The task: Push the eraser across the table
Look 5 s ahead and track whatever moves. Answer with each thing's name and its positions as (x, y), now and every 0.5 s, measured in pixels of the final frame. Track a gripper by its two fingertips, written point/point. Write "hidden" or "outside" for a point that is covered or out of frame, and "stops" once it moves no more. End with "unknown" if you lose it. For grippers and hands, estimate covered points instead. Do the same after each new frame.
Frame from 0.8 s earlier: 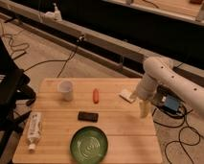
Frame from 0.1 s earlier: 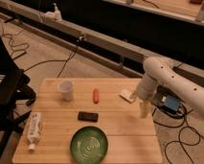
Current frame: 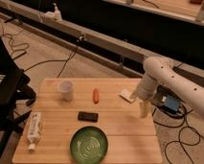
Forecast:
robot's right gripper: (142, 118)/(132, 100) (142, 118)/(132, 100) (142, 118)/(132, 100) (139, 114)/(134, 105) (136, 108)/(136, 107) (133, 109)/(132, 108) (123, 115)/(122, 114) (123, 115)/(122, 114) (114, 117)/(114, 116) (105, 123)/(105, 122) (98, 121)/(98, 120)

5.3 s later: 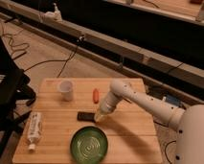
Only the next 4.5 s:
black rectangular eraser: (87, 117) (85, 116) (83, 115) (83, 115) (83, 115) (83, 115) (83, 115) (82, 114) (78, 111) (75, 111)
robot's right gripper: (97, 121)/(96, 120) (91, 121)/(91, 120) (82, 124)/(81, 123) (76, 125)/(75, 124) (83, 121)/(83, 120) (96, 118)/(95, 117) (96, 118)/(95, 117) (92, 120)/(91, 119) (85, 119)/(84, 118) (78, 119)/(78, 118)

